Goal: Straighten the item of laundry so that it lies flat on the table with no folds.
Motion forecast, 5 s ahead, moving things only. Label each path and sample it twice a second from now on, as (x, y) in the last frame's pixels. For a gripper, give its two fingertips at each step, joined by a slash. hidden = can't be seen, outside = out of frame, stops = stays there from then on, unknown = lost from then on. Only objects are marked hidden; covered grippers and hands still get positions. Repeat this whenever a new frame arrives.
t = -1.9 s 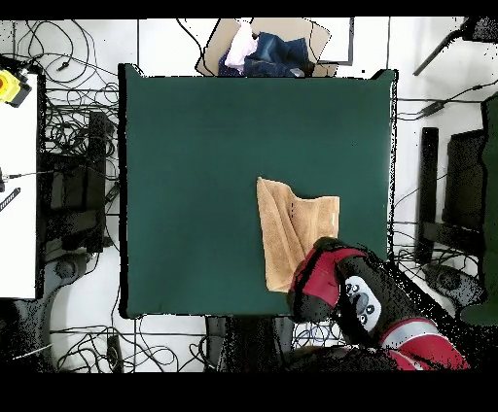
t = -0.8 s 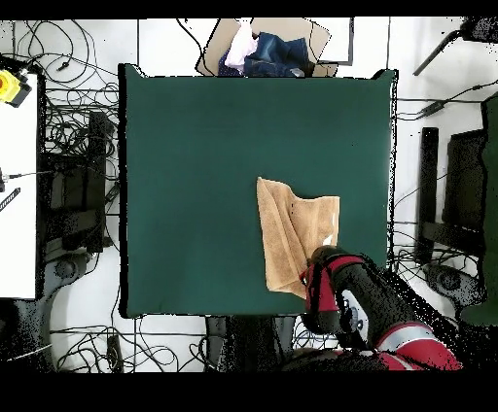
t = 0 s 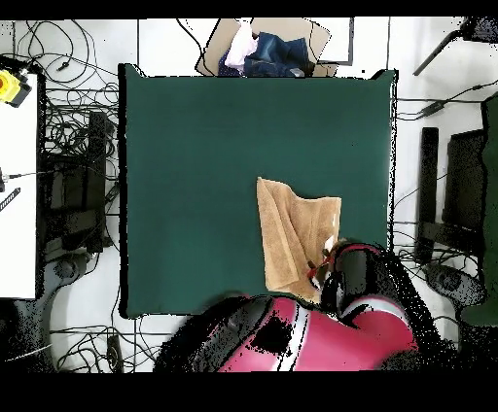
gripper: (309, 263)/(319, 255) (319, 274)/(328, 263) (348, 282)/(358, 272) (351, 293)/(362, 283) (336, 309)/(348, 303) (332, 314)/(344, 308) (326, 312)/(338, 306) (297, 308)/(308, 299) (288, 307)/(300, 299) (307, 315)/(319, 311) (308, 311)/(321, 310)

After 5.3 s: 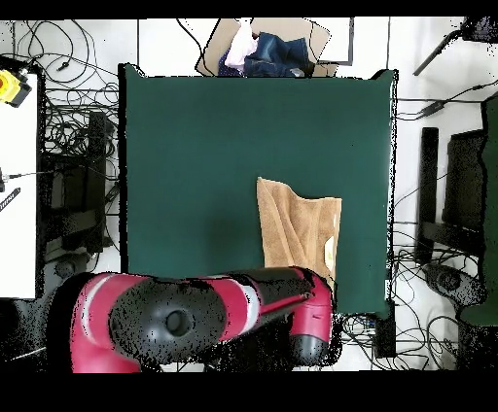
gripper: (301, 310)/(314, 309) (293, 319)/(305, 312) (295, 320)/(307, 314) (297, 316)/(309, 310) (297, 300)/(309, 293) (292, 281)/(303, 274) (287, 275)/(298, 268) (287, 276)/(298, 270) (291, 275)/(302, 268) stops

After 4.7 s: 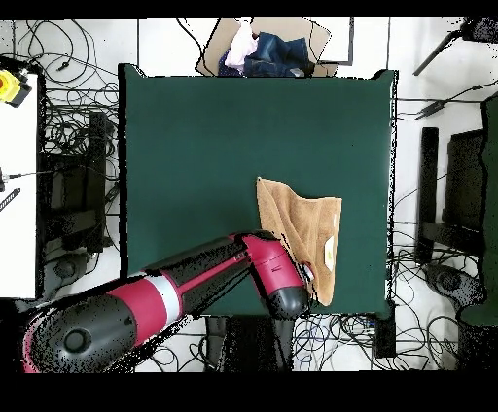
gripper: (293, 273)/(304, 267) (293, 273)/(304, 266) (293, 273)/(304, 267) (292, 271)/(304, 266) (290, 268)/(302, 265) (288, 267)/(301, 265) (284, 268)/(296, 264) (280, 269)/(292, 265) (280, 269)/(292, 265) (280, 269)/(292, 265) (285, 267)/(285, 267)

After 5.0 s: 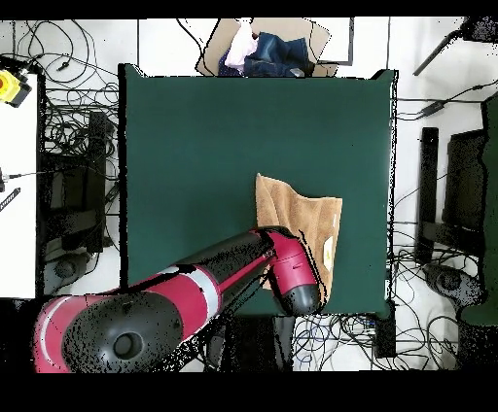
gripper: (285, 267)/(285, 267) (285, 266)/(285, 266) (284, 266)/(284, 266) (284, 266)/(284, 266) (284, 266)/(284, 266) (285, 267)/(285, 267) (285, 268)/(285, 268) (277, 271)/(277, 271) (275, 273)/(275, 273) (271, 277)/(271, 277) (272, 277)/(272, 277)

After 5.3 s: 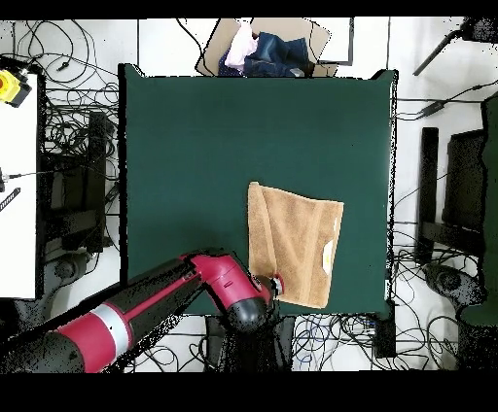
gripper: (273, 277)/(273, 277) (274, 276)/(274, 276) (274, 278)/(274, 278) (273, 283)/(273, 283) (270, 298)/(270, 298) (266, 301)/(266, 301) (264, 301)/(264, 301) (268, 302)/(268, 302) (267, 299)/(267, 299) (254, 279)/(254, 279) (250, 261)/(250, 261)

